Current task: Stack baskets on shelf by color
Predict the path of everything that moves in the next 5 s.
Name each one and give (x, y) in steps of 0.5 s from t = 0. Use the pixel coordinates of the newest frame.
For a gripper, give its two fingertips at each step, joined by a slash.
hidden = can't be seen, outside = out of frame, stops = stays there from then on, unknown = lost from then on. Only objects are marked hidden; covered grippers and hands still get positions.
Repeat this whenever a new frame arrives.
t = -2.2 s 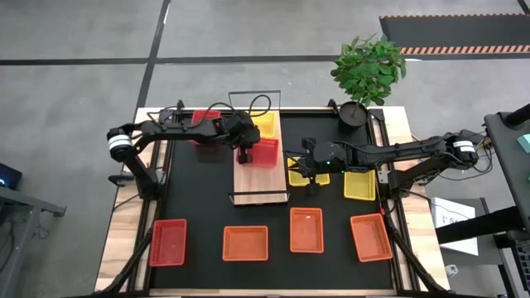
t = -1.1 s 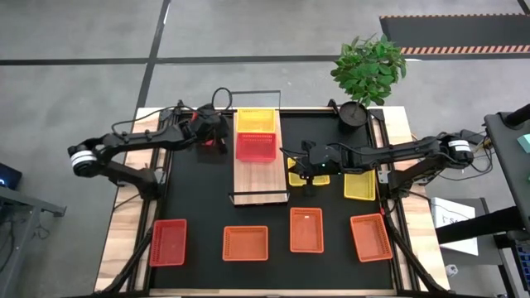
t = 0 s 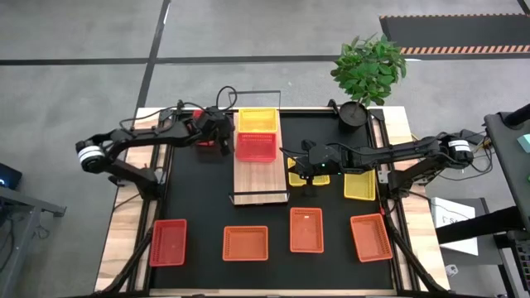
yellow plastic basket: (308, 171) (308, 171) (308, 171) (308, 171) (308, 171) (308, 171) (308, 171) (308, 171) (308, 170) (301, 160) (287, 138)
left gripper: (231, 147)/(231, 132) (228, 153)/(228, 138) (229, 153)/(228, 142) (231, 152)/(229, 145) (231, 165)/(230, 160) (232, 180)/(232, 177) (233, 183)/(233, 180) (233, 183)/(233, 180) (232, 180)/(232, 178) (228, 174)/(228, 171) (221, 167)/(221, 165)
right gripper: (287, 169)/(287, 171) (287, 169)/(287, 171) (287, 169)/(287, 171) (287, 169)/(287, 171) (292, 168)/(292, 174) (297, 167)/(297, 177) (305, 171)/(306, 184) (309, 176)/(309, 189) (308, 181)/(308, 185) (303, 171)/(303, 175) (291, 150)/(291, 154)

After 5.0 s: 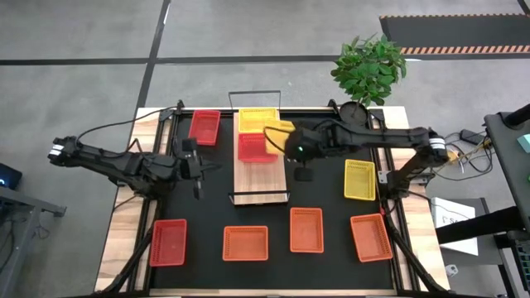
yellow plastic basket: (287, 138) (260, 114) (259, 111) (259, 114) stops
left gripper: (221, 167)/(221, 165) (223, 168)/(223, 166) (223, 168)/(223, 166) (223, 168)/(223, 166) (223, 168)/(223, 166) (225, 168)/(225, 166) (230, 179)/(230, 177) (236, 194)/(236, 191) (232, 207)/(233, 204) (205, 231)/(207, 227) (195, 248)/(201, 242)
right gripper: (291, 150)/(291, 154) (264, 126)/(264, 130) (262, 122)/(262, 126) (261, 124)/(261, 128) (261, 126)/(261, 131) (262, 124)/(262, 134) (272, 146)/(273, 157) (284, 174)/(287, 185) (296, 185)/(298, 191) (300, 185)/(301, 188) (300, 185)/(301, 187)

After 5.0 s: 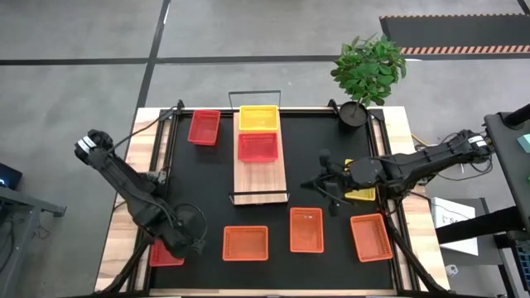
orange plastic basket: (245, 243) (245, 243) (245, 243) (243, 243) (242, 245) (247, 233) (240, 171) (236, 154) (234, 166) (238, 174) (241, 176)
left gripper: (195, 248)/(201, 242) (205, 252)/(214, 243) (220, 251)/(231, 243) (224, 248)/(228, 246) (222, 249)/(225, 247) (221, 235)/(223, 232) (217, 173)/(217, 170) (216, 159)/(216, 155) (216, 169)/(216, 165) (221, 176)/(221, 172) (224, 178)/(224, 174)

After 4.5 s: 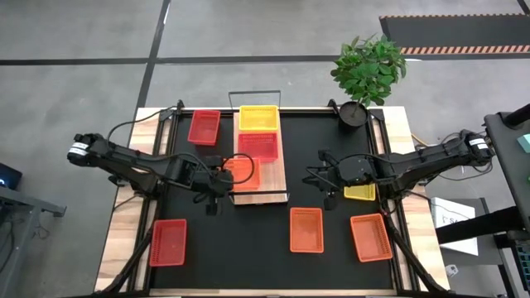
orange plastic basket: (238, 174) (241, 176) (243, 178) (244, 181) (248, 182) (254, 180) (260, 179) stops
left gripper: (221, 176)/(221, 172) (224, 178)/(224, 174) (226, 180)/(226, 176) (227, 185)/(227, 177) (228, 189)/(229, 177) (234, 186)/(234, 177) (239, 184)/(239, 178) (243, 182)/(243, 179) (244, 183)/(244, 180) (243, 180)/(243, 178) (240, 174)/(240, 172)
right gripper: (301, 179)/(302, 181) (301, 179)/(302, 181) (302, 179)/(303, 181) (302, 179)/(302, 181) (301, 179)/(301, 181) (301, 179)/(301, 181) (301, 179)/(301, 181) (299, 177)/(299, 180) (294, 173)/(294, 175) (290, 169)/(291, 172) (289, 165)/(289, 168)

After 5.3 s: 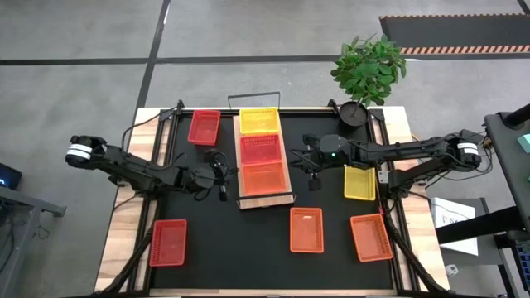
orange plastic basket: (306, 230) (306, 230) (306, 230) (306, 230) (306, 230) (306, 230) (306, 230) (310, 229) (320, 228) (309, 168) (282, 148)
left gripper: (238, 171)/(238, 168) (238, 170)/(238, 167) (237, 169)/(237, 166) (235, 168)/(235, 166) (233, 164)/(232, 162) (227, 160)/(226, 158) (224, 159)/(223, 156) (224, 158)/(223, 155) (224, 155)/(223, 152) stops
right gripper: (288, 162)/(288, 166) (288, 160)/(288, 163) (289, 157)/(289, 162) (297, 155)/(297, 166) (308, 182)/(312, 194) (310, 210)/(319, 223) (310, 222)/(320, 232) (315, 226)/(322, 232) (322, 228)/(325, 233) (320, 174)/(321, 178) (287, 160)/(288, 164)

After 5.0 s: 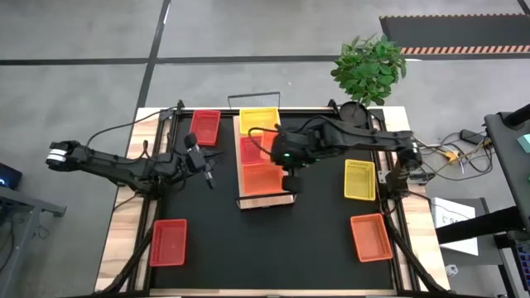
orange plastic basket: (282, 148) (275, 157) (268, 166) (265, 167) (264, 168) (264, 169) (263, 169) (263, 172) (261, 172) stops
right gripper: (287, 160)/(288, 164) (278, 168)/(278, 172) (268, 175)/(268, 180) (266, 177)/(266, 181) (265, 177)/(265, 181) (264, 177)/(264, 183) (266, 175)/(266, 183) (266, 178)/(266, 186) (266, 178)/(267, 186) (265, 175)/(266, 183) (265, 173)/(266, 181)

